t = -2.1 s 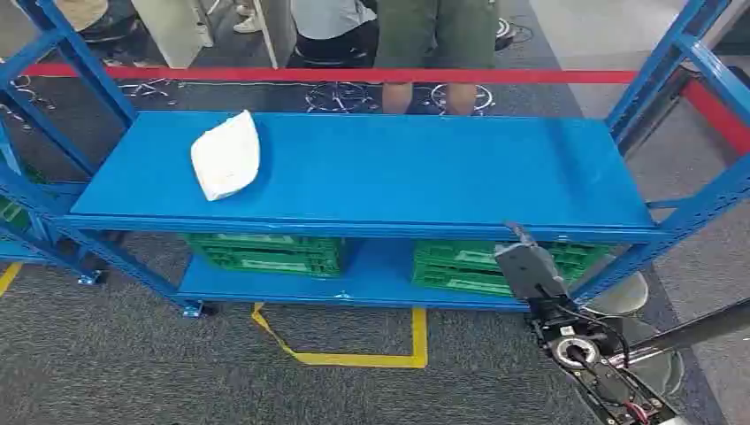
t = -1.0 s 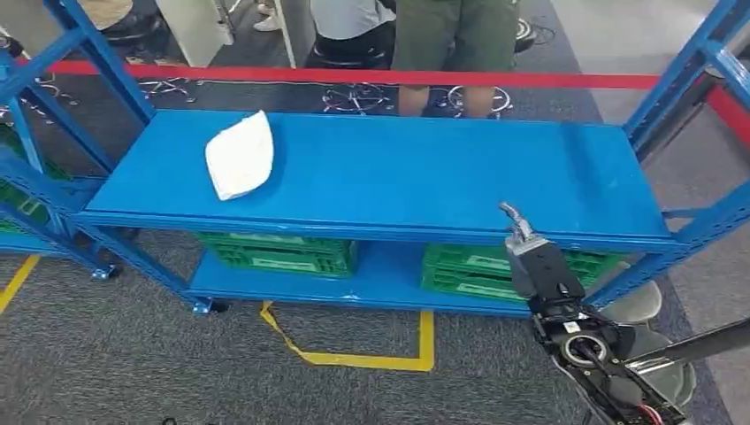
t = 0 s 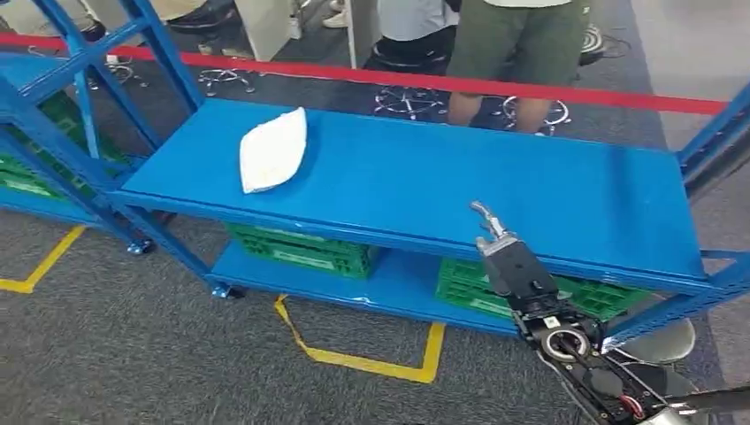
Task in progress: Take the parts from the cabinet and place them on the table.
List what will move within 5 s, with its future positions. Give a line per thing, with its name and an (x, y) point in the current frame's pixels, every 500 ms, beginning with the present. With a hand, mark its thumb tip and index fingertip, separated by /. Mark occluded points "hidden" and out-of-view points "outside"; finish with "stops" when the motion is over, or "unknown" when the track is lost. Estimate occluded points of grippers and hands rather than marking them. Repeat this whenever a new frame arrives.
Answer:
white curved plastic mirror cover: (273, 151) (335, 149) (397, 147) (444, 147) (468, 152) (485, 155) (482, 155) (485, 157) (501, 167) (465, 173) (477, 190)
right robot hand: (478, 241)/(472, 204) (480, 242)/(473, 206) (482, 242)/(474, 208) (484, 244)/(475, 210) (487, 245)/(476, 211) (491, 247)/(479, 213) (496, 251)/(491, 214) (505, 253)/(503, 218) (517, 256)/(513, 220) (506, 253)/(502, 218) (506, 254)/(501, 218)

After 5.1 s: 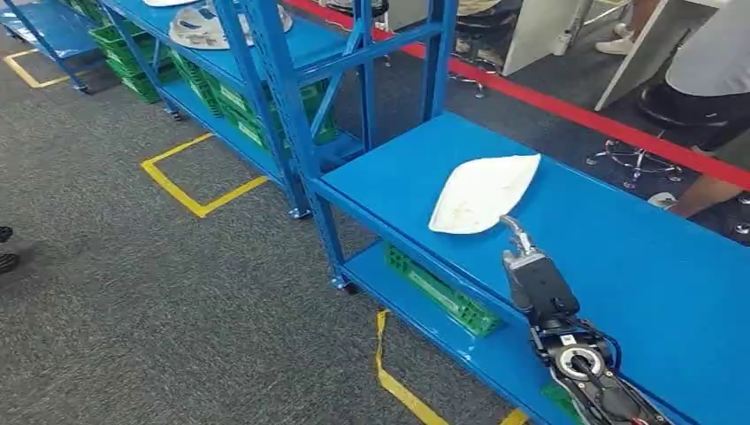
white curved plastic mirror cover: (483, 194) (463, 206) (468, 210) (478, 214) stops
right robot hand: (506, 255)/(502, 218) (509, 252)/(504, 215) (499, 244)/(495, 208) (503, 240)/(502, 197) (495, 232)/(504, 175) (491, 231)/(509, 171) (495, 233)/(517, 173) (489, 239)/(502, 182) (488, 245)/(492, 191) (488, 250)/(484, 198) (484, 256)/(475, 207)

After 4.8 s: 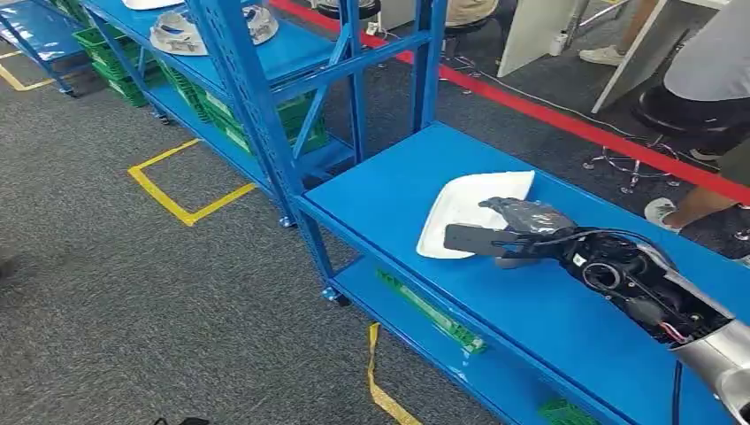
white curved plastic mirror cover: (472, 215) (474, 215) (476, 216) (481, 217) (489, 218) (506, 230) (506, 230) (487, 200) (466, 185) (424, 231) (345, 277)
right robot hand: (488, 254)/(479, 203) (478, 259)/(469, 213) (470, 261)/(461, 219) (465, 258)/(459, 224) (462, 254)/(462, 231) (461, 254)/(465, 235) (459, 255)/(464, 235) (461, 224)/(476, 204) (457, 211)/(483, 190) (425, 267)/(452, 240) (360, 315)/(385, 279)

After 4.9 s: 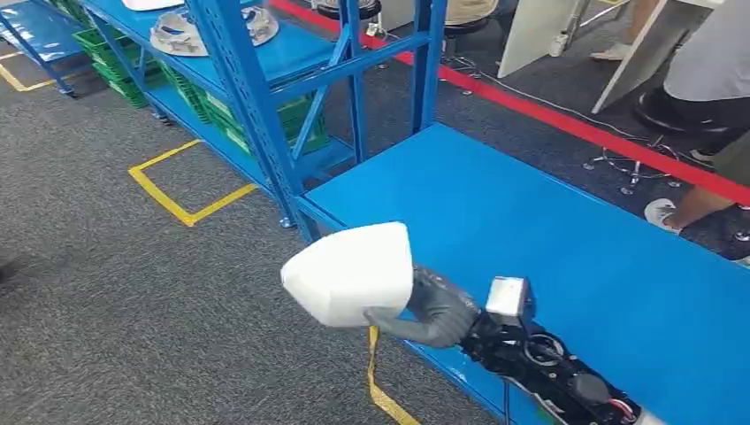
white curved plastic mirror cover: (350, 275) (321, 285) (298, 293) (294, 296) (295, 298) (296, 298) (308, 292) (329, 289) (341, 288) stops
right robot hand: (366, 313)/(391, 277) (336, 321)/(358, 287) (313, 327)/(334, 294) (310, 329)/(330, 297) (309, 331)/(329, 298) (311, 330)/(330, 298) (320, 321)/(341, 291) (338, 315)/(361, 288) (351, 313)/(373, 287) stops

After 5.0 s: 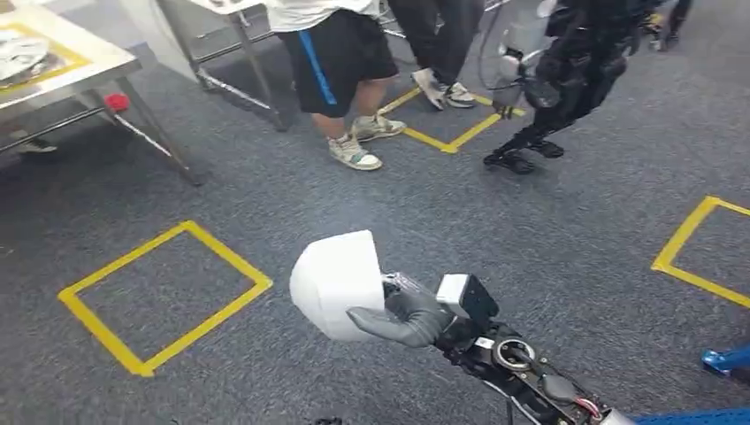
white curved plastic mirror cover: (339, 285) (342, 284) (341, 283) (337, 285) (347, 287) (340, 289) (354, 289) (355, 288) (362, 290) stops
right robot hand: (347, 310)/(369, 284) (350, 311)/(374, 283) (349, 310)/(372, 282) (345, 313)/(368, 284) (355, 315)/(378, 287) (349, 316)/(372, 288) (364, 314)/(390, 287) (366, 313)/(391, 287) (372, 315)/(397, 289) stops

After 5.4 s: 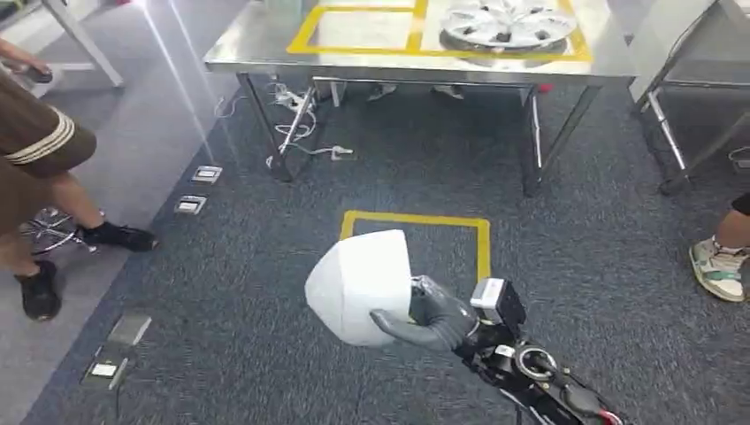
white curved plastic mirror cover: (360, 288) (361, 286) (362, 285) (363, 291) (360, 290) (364, 288) (363, 288) (359, 286) (369, 285) (370, 285) (379, 285)
right robot hand: (370, 312)/(396, 286) (372, 312)/(397, 286) (373, 311)/(397, 285) (373, 316)/(398, 290) (371, 314)/(396, 288) (374, 312)/(399, 287) (372, 311)/(398, 286) (369, 308)/(395, 284) (379, 307)/(405, 284) (379, 307)/(405, 283) (388, 309)/(414, 284)

